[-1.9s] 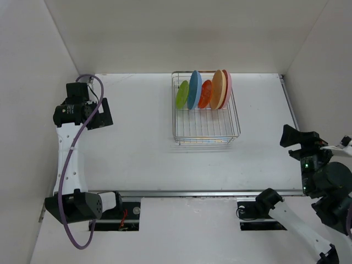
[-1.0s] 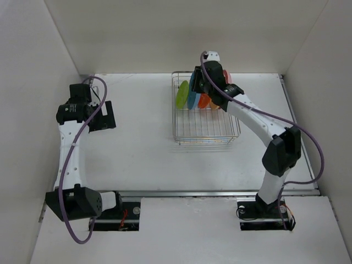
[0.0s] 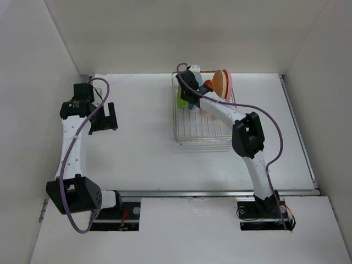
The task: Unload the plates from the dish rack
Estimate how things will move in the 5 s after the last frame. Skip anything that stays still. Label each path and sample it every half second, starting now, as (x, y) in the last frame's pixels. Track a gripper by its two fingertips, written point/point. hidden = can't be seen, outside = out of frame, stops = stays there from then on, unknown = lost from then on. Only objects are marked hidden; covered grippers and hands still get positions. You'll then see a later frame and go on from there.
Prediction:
small green plate: (183, 95) (165, 103) (147, 111) (138, 139) (135, 139) (130, 129) (128, 131) stops
large blue plate: (195, 90) (196, 90) (196, 90) (195, 90) (195, 90) (195, 90) (195, 90) (195, 90) (197, 79) (171, 88) (150, 124)
robot's left gripper: (92, 132)/(115, 128) (94, 132)/(116, 129) (115, 124)/(133, 124) (118, 133)/(132, 134) (126, 139)/(128, 139) (122, 131)/(123, 130) (118, 135)/(123, 131) (106, 135)/(117, 128) (100, 130)/(112, 124) (108, 124)/(125, 121) (116, 127)/(131, 126)
robot's right gripper: (186, 94)/(187, 95) (191, 84)/(192, 84) (162, 95)/(163, 95) (144, 132)/(144, 132) (143, 131)/(148, 127) (162, 112)/(175, 109) (181, 107)/(198, 106) (194, 88)/(208, 90) (206, 88)/(208, 88) (197, 72)/(200, 71) (160, 123)/(162, 121)

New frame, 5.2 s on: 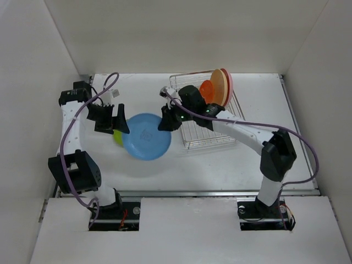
large blue plate: (146, 136) (149, 152) (153, 163) (152, 166) stops
small orange plate: (207, 94) (206, 94) (206, 94) (209, 95) (208, 95) (210, 95) (221, 93) (221, 94) (222, 93) (225, 93) (225, 93)
large yellow plate: (219, 89) (219, 89) (219, 89) (221, 89) (221, 89) (223, 89) (233, 90) (234, 90) (235, 90) (239, 89) (239, 89)
large pink plate: (225, 88) (225, 88) (225, 88) (227, 87) (227, 87) (229, 88) (239, 90) (240, 91) (241, 91) (245, 89) (245, 89)
wire dish rack: (207, 109) (207, 109) (207, 109) (211, 109) (211, 109) (212, 109) (217, 106) (216, 106) (218, 106) (226, 106) (226, 106)
robot's right gripper: (158, 129)/(159, 128) (162, 162)/(163, 161) (162, 153)/(168, 147) (174, 119)/(189, 112) (241, 112)/(258, 117) (246, 120)/(250, 121) (249, 129)/(249, 129) (245, 128)/(245, 128) (249, 124)/(251, 125) (258, 119)/(263, 121) (249, 86)/(264, 90)

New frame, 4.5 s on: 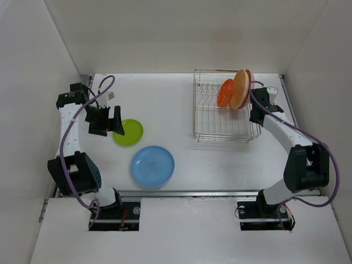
small orange plate: (225, 93) (225, 93) (225, 93) (226, 92) (221, 86) (190, 78) (146, 132) (139, 134) (128, 128) stops
robot's left gripper: (107, 135)/(124, 133) (107, 134)/(124, 132) (104, 134)/(122, 132) (104, 134)/(122, 133) (104, 134)/(122, 133) (110, 133)/(126, 133) (116, 135)/(131, 135) (126, 138)/(127, 138) (113, 134)/(115, 134) (113, 138)/(118, 134) (106, 138)/(116, 132)
robot's right gripper: (258, 119)/(263, 121) (249, 85)/(264, 90) (223, 92)/(230, 93) (226, 96)/(234, 97) (233, 88)/(234, 88) (204, 80)/(205, 80) (155, 133)/(155, 133) (150, 134)/(150, 134) (146, 128)/(154, 123) (156, 124)/(166, 120) (167, 115)/(181, 112)

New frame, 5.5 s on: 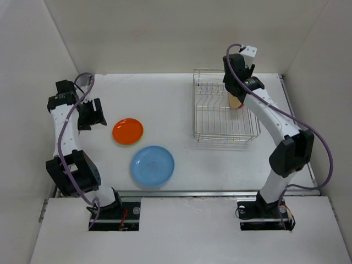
large yellow plate: (239, 89) (239, 89) (238, 89) (257, 61) (170, 101) (153, 153) (150, 168) stops
robot's left gripper: (92, 128)/(106, 124) (91, 134)/(106, 130) (91, 135)/(106, 131) (92, 135)/(106, 132) (63, 129)/(88, 126) (64, 132)/(89, 129) (66, 133)/(90, 130) (66, 133)/(91, 130) (67, 133)/(91, 130) (69, 134)/(93, 131) (71, 135)/(95, 132)
robot's right gripper: (233, 76)/(243, 79) (243, 82)/(251, 84) (249, 86)/(250, 86) (267, 62)/(267, 62) (189, 93)/(190, 93) (162, 151)/(162, 151) (163, 153)/(164, 153) (164, 153)/(165, 152) (163, 156)/(172, 150) (219, 70)/(239, 73) (248, 87)/(256, 88)

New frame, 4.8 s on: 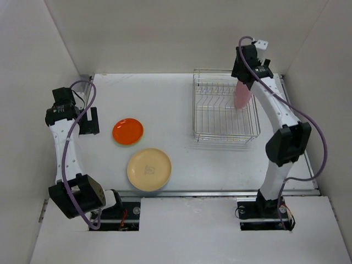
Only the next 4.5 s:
large pink plate: (244, 89) (246, 88) (217, 89) (175, 123) (153, 162) (149, 169) stops
robot's left gripper: (71, 135)/(95, 132) (71, 135)/(95, 133) (72, 136)/(95, 133) (74, 136)/(97, 133) (74, 136)/(97, 133) (74, 136)/(97, 133) (70, 136)/(94, 131) (52, 137)/(75, 128) stops
robot's right gripper: (242, 73)/(259, 77) (254, 90)/(255, 90) (263, 69)/(265, 69) (189, 119)/(190, 118) (165, 152)/(166, 151) (155, 160)/(162, 153) (174, 124)/(194, 117) (237, 115)/(259, 123) (259, 119)/(278, 131) (258, 120)/(278, 132)

